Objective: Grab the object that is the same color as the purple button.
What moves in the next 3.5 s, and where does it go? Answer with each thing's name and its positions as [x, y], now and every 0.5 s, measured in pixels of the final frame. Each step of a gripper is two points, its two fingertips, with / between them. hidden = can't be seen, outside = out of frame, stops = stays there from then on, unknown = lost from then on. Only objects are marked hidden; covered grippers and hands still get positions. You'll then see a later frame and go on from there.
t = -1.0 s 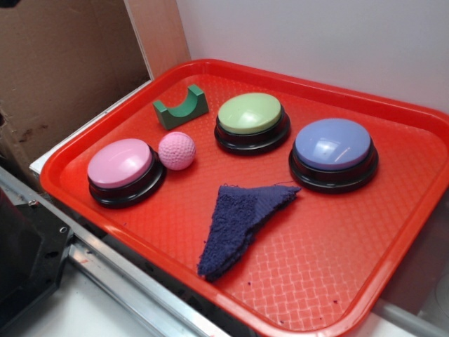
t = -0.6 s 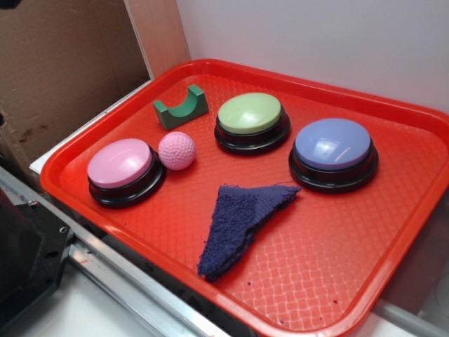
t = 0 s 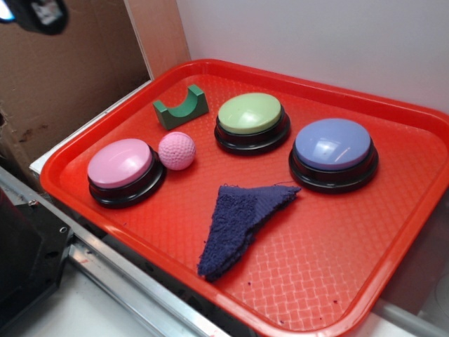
dark purple cloth: [238, 220] [238, 220] [238, 220] [238, 220] [237, 222] [234, 219] [217, 199] [175, 125]
robot's right gripper: [28, 21]/[66, 30] [131, 76]/[179, 80] [182, 150]/[234, 162] [207, 207]/[260, 227] [213, 236]/[265, 257] [218, 245]/[252, 258] [208, 218]/[229, 226] [156, 123]/[172, 130]

